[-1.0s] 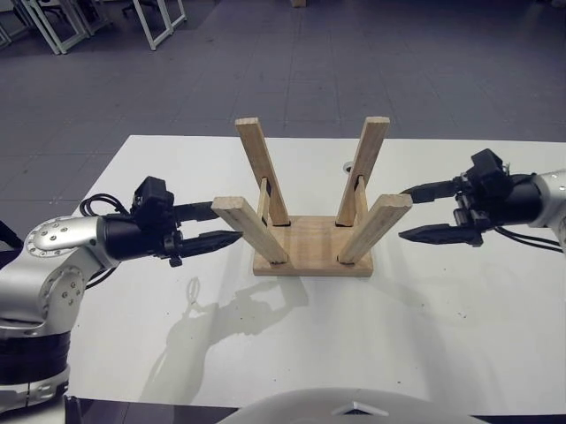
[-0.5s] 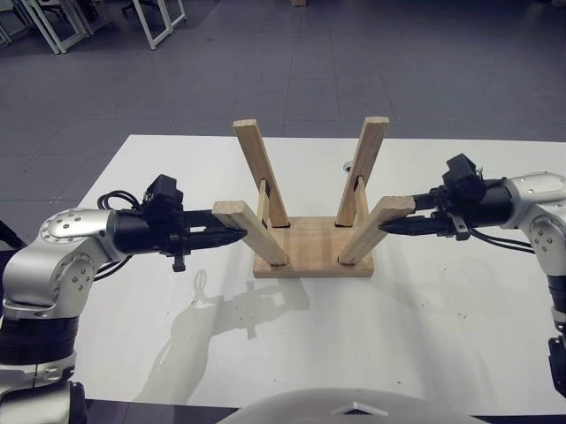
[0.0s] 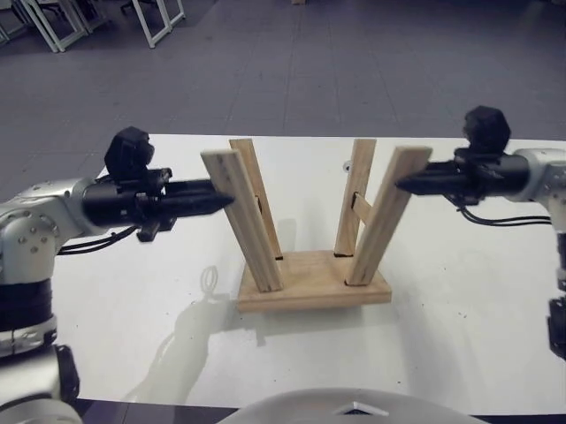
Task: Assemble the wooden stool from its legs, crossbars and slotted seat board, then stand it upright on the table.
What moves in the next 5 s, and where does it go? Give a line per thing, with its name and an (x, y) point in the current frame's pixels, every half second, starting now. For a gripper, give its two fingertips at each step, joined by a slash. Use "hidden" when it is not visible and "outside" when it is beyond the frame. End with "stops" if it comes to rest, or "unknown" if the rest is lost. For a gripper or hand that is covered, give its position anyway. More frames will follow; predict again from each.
wooden stool: (315, 238) (293, 193) (289, 187) (290, 189) (289, 191) (307, 194) (310, 113) (316, 115) (315, 113) (318, 115) (318, 110)
left gripper: (235, 199)/(230, 186) (226, 170)/(226, 166) (216, 216)/(205, 208) (237, 241)/(225, 221) (246, 245)/(237, 226) (249, 238)/(243, 226) (233, 76)/(234, 90) (194, 95)/(186, 100) (162, 92)/(161, 103) (194, 149)/(181, 153) (208, 159)/(195, 164)
right gripper: (394, 184)/(400, 176) (352, 161)/(354, 167) (371, 186)/(381, 178) (354, 223)/(360, 203) (342, 235)/(348, 215) (367, 223)/(371, 209) (379, 87)/(378, 101) (381, 74)/(381, 90) (419, 41)/(423, 57) outside (336, 0)/(344, 0)

